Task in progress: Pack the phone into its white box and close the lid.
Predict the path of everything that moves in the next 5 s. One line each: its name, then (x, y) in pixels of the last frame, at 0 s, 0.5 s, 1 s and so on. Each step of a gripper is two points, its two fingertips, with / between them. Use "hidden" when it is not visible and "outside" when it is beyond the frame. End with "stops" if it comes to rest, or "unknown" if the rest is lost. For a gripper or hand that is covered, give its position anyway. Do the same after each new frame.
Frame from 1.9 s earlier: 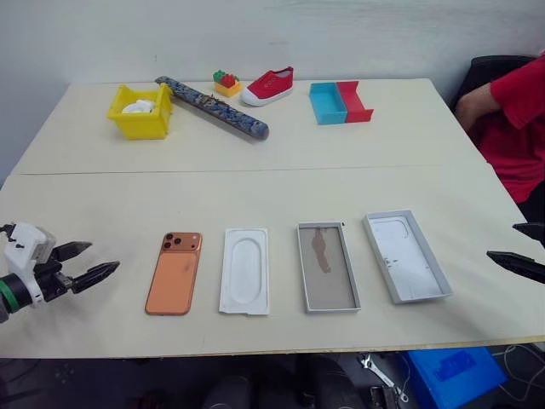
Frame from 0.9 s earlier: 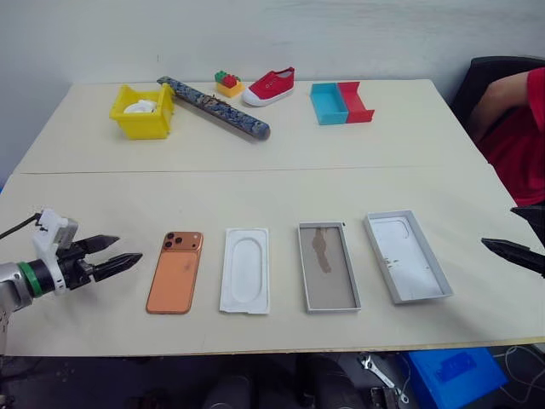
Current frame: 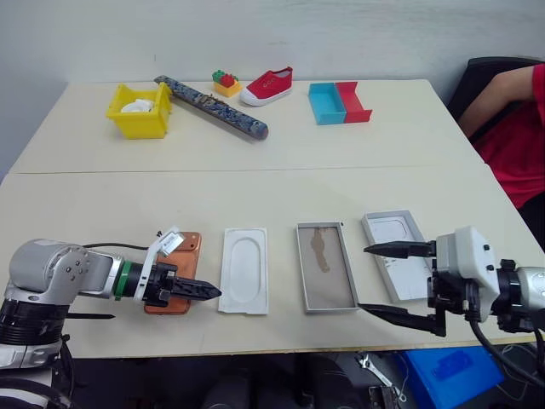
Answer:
white insert tray: (244, 271) (246, 269) (262, 266) (254, 268) (279, 256) (278, 242) (269, 236) (289, 251) (318, 271) (335, 274) (332, 270)
left gripper: (217, 292)/(222, 293) (230, 304)/(236, 302) (244, 291)/(246, 291) (232, 290)/(233, 289) (255, 278)/(257, 278) (256, 264)/(258, 264) (246, 260)/(247, 260) (265, 273)/(267, 273) (293, 290)/(294, 290) (311, 292)/(313, 291) (310, 289)/(313, 288)
right gripper: (363, 250)/(357, 305) (354, 252)/(349, 308) (353, 251)/(347, 306) (352, 262)/(348, 317) (340, 274)/(340, 324) (327, 289)/(329, 328) (318, 311)/(319, 322) (348, 305)/(343, 331) (387, 293)/(375, 343) (400, 287)/(383, 341) (402, 283)/(383, 335)

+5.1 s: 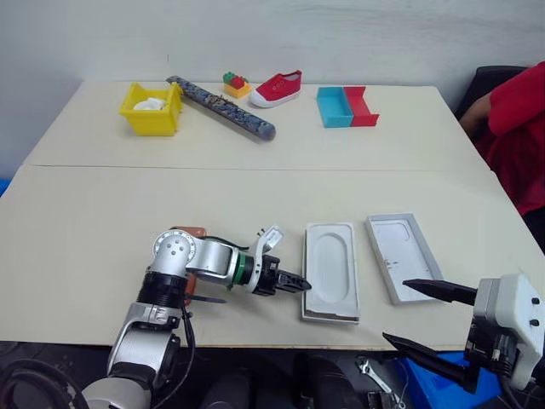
left gripper: (309, 288)/(312, 287) (311, 287)/(322, 284) (297, 269)/(310, 264) (222, 250)/(230, 246) (185, 250)/(187, 256) (227, 247)/(223, 272) (246, 248)/(239, 283) (250, 243)/(245, 276) (244, 239)/(242, 267) (153, 273)/(157, 270) (153, 282)/(158, 279)
right gripper: (402, 282)/(382, 334) (396, 281)/(376, 332) (386, 275)/(369, 324) (346, 264)/(338, 297) (317, 262)/(317, 268) (351, 257)/(351, 260) (345, 250)/(345, 252) (326, 245)/(326, 248) (310, 237)/(310, 239) (255, 256)/(255, 259) (241, 277)/(241, 279)

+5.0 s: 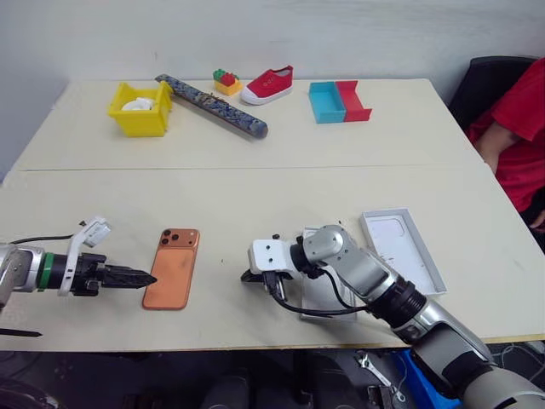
orange phone: (171, 268) (211, 263) (226, 259) (229, 257) (232, 255) (223, 255) (223, 248) (223, 243) (224, 237) (305, 253) (341, 272)
white insert tray: (329, 273) (333, 273) (333, 274) (335, 274) (335, 274) (327, 273) (330, 274) (332, 276) (335, 278) (341, 279) (345, 280)
white box base with grey interior: (329, 274) (333, 274) (333, 275) (335, 275) (335, 275) (327, 273) (330, 275) (332, 277) (335, 279) (341, 280) (345, 281)
white box lid with phone picture: (403, 253) (408, 255) (409, 257) (411, 258) (412, 260) (403, 256) (408, 258) (409, 260) (410, 262) (416, 265) (421, 267)
left gripper: (153, 282)/(158, 279) (203, 278)/(209, 276) (218, 273)/(225, 270) (219, 269)/(227, 265) (220, 265)/(232, 258) (217, 266)/(227, 264) (234, 262)/(245, 258) (235, 261)/(244, 258) (232, 262)/(236, 260) (309, 281)/(313, 279) (347, 297)/(352, 295)
right gripper: (241, 277)/(241, 279) (244, 276)/(244, 278) (246, 272)/(246, 275) (250, 264)/(250, 267) (251, 262)/(251, 265) (244, 262)/(244, 265) (241, 262)/(241, 264) (252, 250)/(252, 255) (272, 231)/(272, 240) (374, 255)/(356, 302) (408, 261)/(379, 301)

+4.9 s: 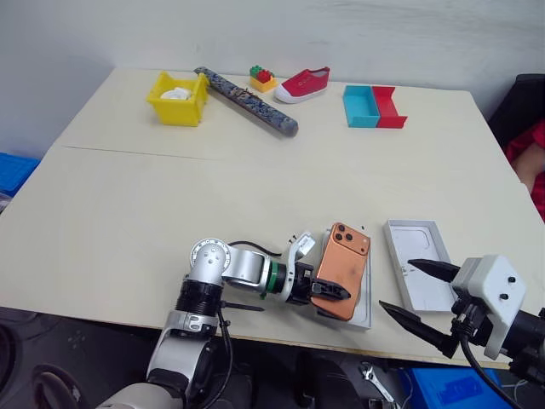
white box lid with phone picture: (421, 267) (424, 268) (421, 267) (421, 267) (420, 266) (419, 266) (419, 266) (418, 263) (378, 254) (315, 236) (307, 243)
left gripper: (346, 297)/(351, 296) (351, 297)/(357, 295) (355, 305)/(373, 307) (355, 306)/(374, 306) (346, 305)/(358, 306) (322, 295)/(328, 294) (283, 241)/(278, 280) (283, 226)/(280, 266) (280, 229)/(277, 267) (270, 227)/(269, 264) (279, 236)/(280, 262)
right gripper: (407, 262)/(379, 302) (410, 260)/(380, 300) (403, 262)/(373, 301) (406, 259)/(375, 297) (403, 259)/(372, 296) (402, 260)/(371, 297) (418, 260)/(379, 273) (403, 261)/(391, 265) (367, 255)/(362, 256) (316, 232)/(312, 229) (311, 241)/(307, 237)

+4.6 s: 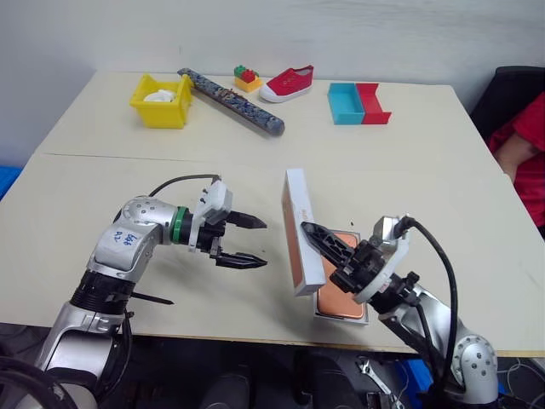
white box lid with phone picture: (302, 232) (308, 246) (313, 261) (330, 272) (337, 275) (345, 279) (352, 281) stops
left gripper: (267, 226)/(267, 263) (282, 238)/(283, 262) (298, 250)/(299, 261) (318, 259)/(321, 262) (318, 255)/(320, 258) (318, 252)/(319, 254) (318, 250)/(318, 252) (323, 242)/(324, 244) (312, 243)/(313, 245) (308, 252)/(309, 255) (310, 254)/(310, 257)
right gripper: (305, 227)/(301, 223) (312, 244)/(309, 240) (320, 262)/(317, 257) (377, 282)/(368, 281) (367, 303)/(361, 304) (357, 325)/(353, 326) (350, 340)/(349, 343) (358, 348)/(356, 352) (362, 369)/(361, 373) (366, 363)/(365, 366) (347, 301)/(345, 304)

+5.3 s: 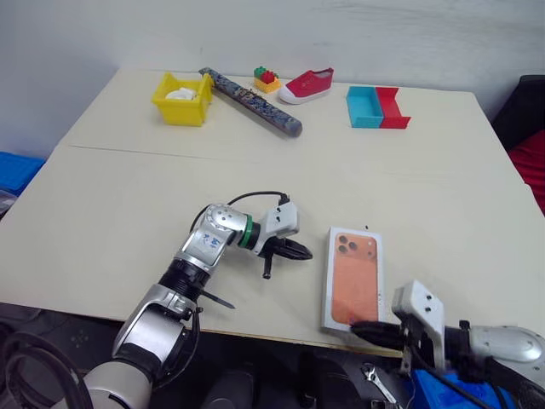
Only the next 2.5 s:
white box lid with phone picture: (353, 282) (347, 271) (351, 269) (354, 266) (356, 263) (353, 260)
left gripper: (312, 254)/(313, 256) (319, 254)/(320, 256) (319, 254)/(320, 256) (326, 250)/(326, 253) (336, 244)/(337, 247) (333, 240)/(334, 243)
right gripper: (351, 325)/(350, 329) (346, 328)/(345, 331) (349, 320)/(349, 323) (352, 304)/(351, 308) (353, 285)/(352, 289) (362, 272)/(360, 275)

